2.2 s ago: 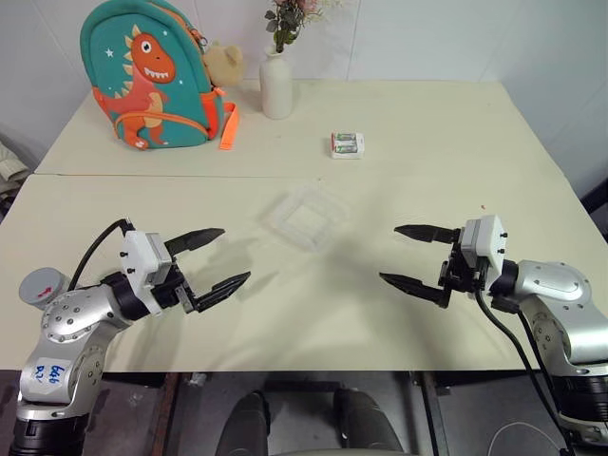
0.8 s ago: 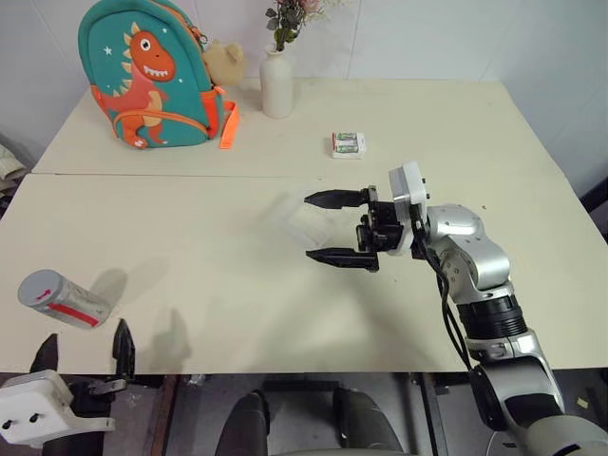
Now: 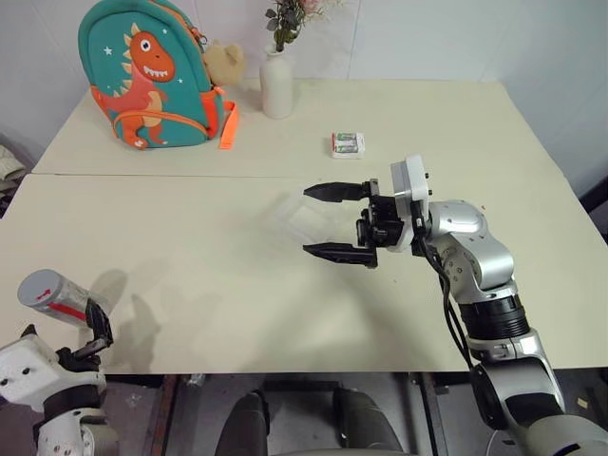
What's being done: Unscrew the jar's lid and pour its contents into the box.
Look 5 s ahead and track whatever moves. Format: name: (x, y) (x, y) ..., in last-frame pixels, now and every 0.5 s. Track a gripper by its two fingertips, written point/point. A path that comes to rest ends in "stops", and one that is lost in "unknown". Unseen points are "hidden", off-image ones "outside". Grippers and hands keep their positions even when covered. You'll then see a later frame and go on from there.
silver jar with red stripe: (68, 301) (75, 288) (83, 272) (91, 256) (197, 244) (264, 249) (271, 249) (271, 249) (269, 253) (269, 253) (273, 242)
gray lid with red arrow: (41, 288) (48, 275) (56, 259) (65, 243) (183, 225) (257, 227) (265, 227) (265, 227) (264, 230) (264, 229) (269, 217)
left gripper: (31, 324)/(89, 298) (45, 296)/(99, 275) (57, 271)/(105, 255) (68, 245)/(112, 236) (189, 230)/(224, 239) (264, 230)/(286, 254) (270, 231)/(291, 255) (272, 231)/(295, 255) (274, 235)/(295, 261) (275, 234)/(295, 262) (274, 224)/(296, 248)
right gripper: (303, 192)/(302, 247) (304, 191)/(302, 247) (306, 191)/(303, 246) (309, 191)/(303, 246) (294, 186)/(285, 237) (273, 189)/(261, 236) (259, 202)/(248, 244) (259, 203)/(253, 240) (264, 199)/(268, 244) (262, 196)/(271, 249) (246, 191)/(242, 241)

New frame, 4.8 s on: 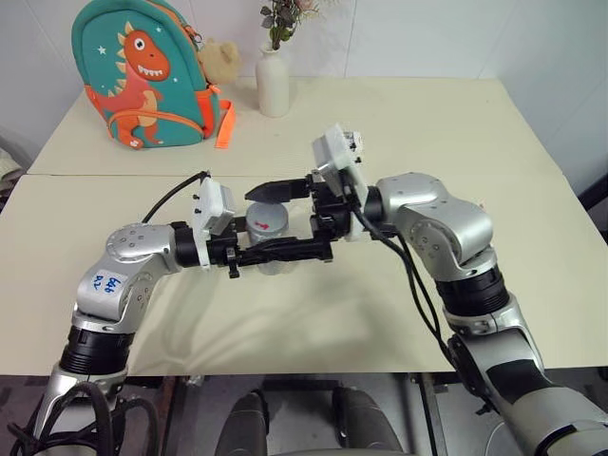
right gripper: (244, 197)/(243, 251) (248, 181)/(240, 227) (294, 170)/(288, 214) (290, 179)/(291, 222) (258, 182)/(253, 228) (295, 172)/(290, 212) (306, 173)/(304, 212) (255, 185)/(254, 231) (254, 180)/(250, 224) (274, 180)/(273, 225) (279, 185)/(282, 229)

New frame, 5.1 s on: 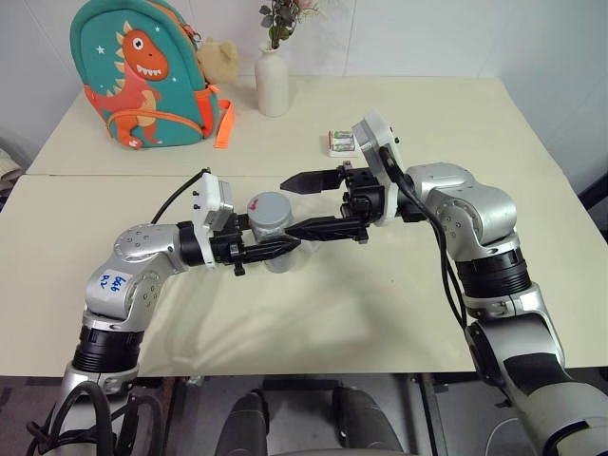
silver jar with red stripe: (275, 237) (276, 237) (274, 240) (268, 243) (257, 240) (255, 228) (250, 190) (245, 152) (266, 129) (295, 118) (261, 134)
gray lid with red arrow: (270, 210) (271, 210) (287, 179) (327, 153) (397, 214) (390, 236) stops
left gripper: (278, 218)/(301, 241) (280, 219)/(303, 243) (278, 222)/(300, 246) (273, 226)/(294, 249) (264, 224)/(285, 247) (262, 212)/(284, 236) (259, 175)/(277, 199) (255, 138)/(271, 162) (279, 118)/(292, 131) (308, 119)/(323, 118) (267, 134)/(286, 130)
right gripper: (279, 186)/(284, 230) (256, 187)/(258, 233) (272, 163)/(271, 194) (314, 139)/(309, 161) (391, 203)/(378, 216) (397, 211)/(373, 230) (395, 199)/(375, 228) (394, 188)/(377, 226) (389, 185)/(371, 220) (385, 184)/(365, 215) (381, 187)/(361, 219)

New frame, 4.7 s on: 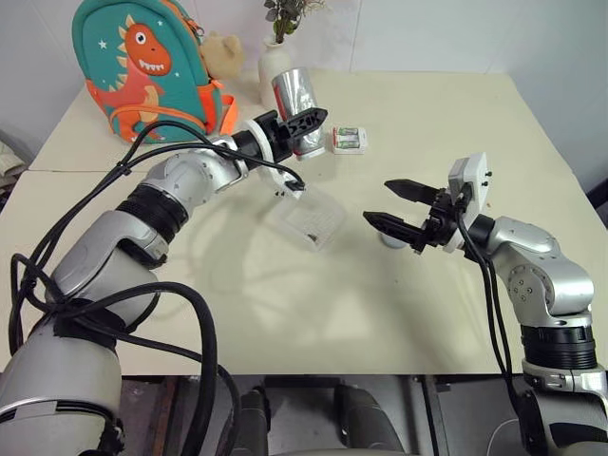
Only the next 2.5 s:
silver jar with red stripe: (299, 114) (236, 147) (172, 180) (143, 199) stops
left gripper: (312, 117)/(328, 112) (238, 146)/(258, 141) (164, 175)/(189, 171) (127, 195)/(179, 200) (121, 218)/(162, 220) (162, 218)/(196, 256)
right gripper: (384, 183)/(363, 214) (379, 189)/(360, 222) (373, 195)/(357, 230) (371, 195)/(357, 233) (369, 198)/(354, 237) (377, 198)/(366, 240)

